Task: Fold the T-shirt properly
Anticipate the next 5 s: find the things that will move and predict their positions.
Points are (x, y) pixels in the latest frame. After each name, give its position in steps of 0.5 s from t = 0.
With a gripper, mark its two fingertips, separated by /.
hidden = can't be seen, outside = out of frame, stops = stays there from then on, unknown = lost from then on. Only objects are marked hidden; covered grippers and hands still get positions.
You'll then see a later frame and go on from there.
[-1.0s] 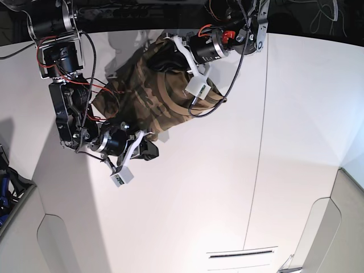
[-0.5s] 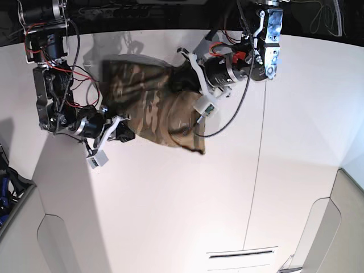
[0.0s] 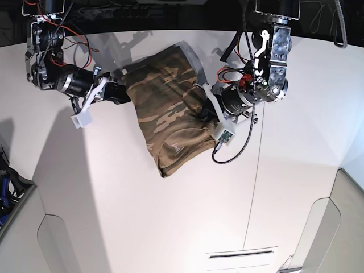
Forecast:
camouflage T-shirt: (171, 109) (169, 106) (179, 110) (181, 111) (182, 112) (182, 113) (182, 112) stops
robot's left gripper: (202, 117)/(197, 114) (194, 103)/(190, 100) (200, 122)/(196, 120) (197, 126)/(193, 123) (191, 112)/(186, 109) (184, 91)/(180, 89) (184, 96)/(179, 93) (216, 72)/(211, 69) (243, 14)/(238, 11) outside outside
robot's right gripper: (129, 101)/(129, 101) (121, 105)/(121, 105) (148, 92)/(148, 92) (119, 110)/(119, 110) (131, 130)/(131, 131) (157, 122)/(157, 122) (158, 125)/(158, 125) (107, 131)/(107, 131) (79, 57)/(79, 57) outside outside

